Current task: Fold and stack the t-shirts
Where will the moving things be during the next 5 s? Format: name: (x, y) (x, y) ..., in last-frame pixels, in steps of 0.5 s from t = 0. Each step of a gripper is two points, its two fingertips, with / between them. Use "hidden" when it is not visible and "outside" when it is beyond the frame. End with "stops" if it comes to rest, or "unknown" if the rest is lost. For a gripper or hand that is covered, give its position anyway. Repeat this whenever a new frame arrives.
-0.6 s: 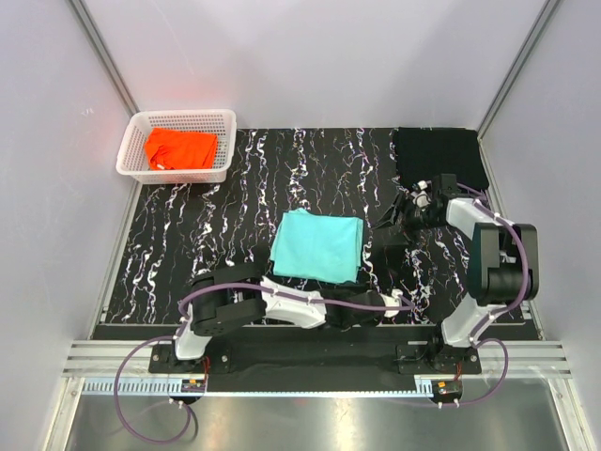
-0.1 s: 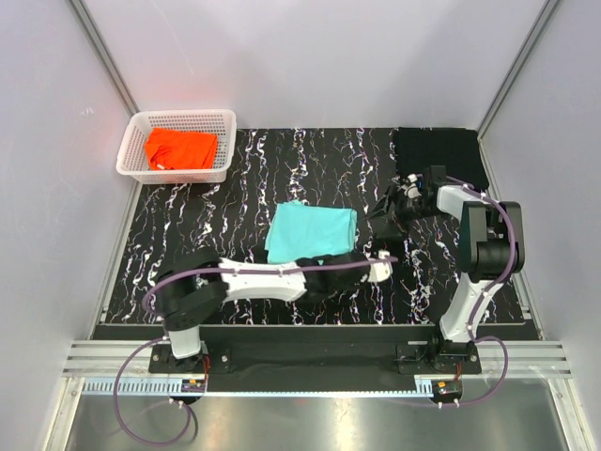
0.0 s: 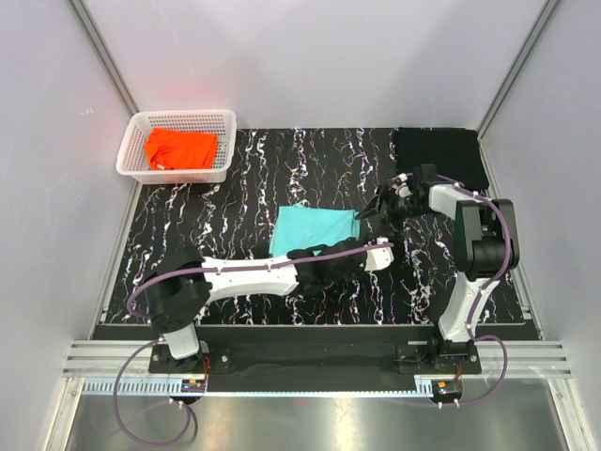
folded turquoise t-shirt: (315, 235) (315, 237) (316, 239) (331, 239) (378, 217) (421, 171) (427, 157) (430, 155) (434, 151) (438, 153) (440, 155)
robot's left gripper: (344, 252)/(344, 252) (341, 253)/(341, 253) (342, 250)/(342, 250) (333, 245)/(341, 263) (288, 239)/(304, 251) (289, 249)/(304, 259) (289, 251)/(303, 261) (286, 250)/(301, 258) (282, 255)/(296, 261) (286, 256)/(300, 262) (284, 253)/(302, 259)
robot's right gripper: (356, 218)/(369, 236) (342, 226)/(356, 245) (344, 232)/(359, 248) (352, 233)/(352, 233) (395, 199)/(395, 199) (434, 140)/(434, 140) (445, 132)/(445, 132) (451, 133)/(451, 133) (459, 130)/(459, 130) (455, 136)/(473, 138) (464, 127)/(495, 132)

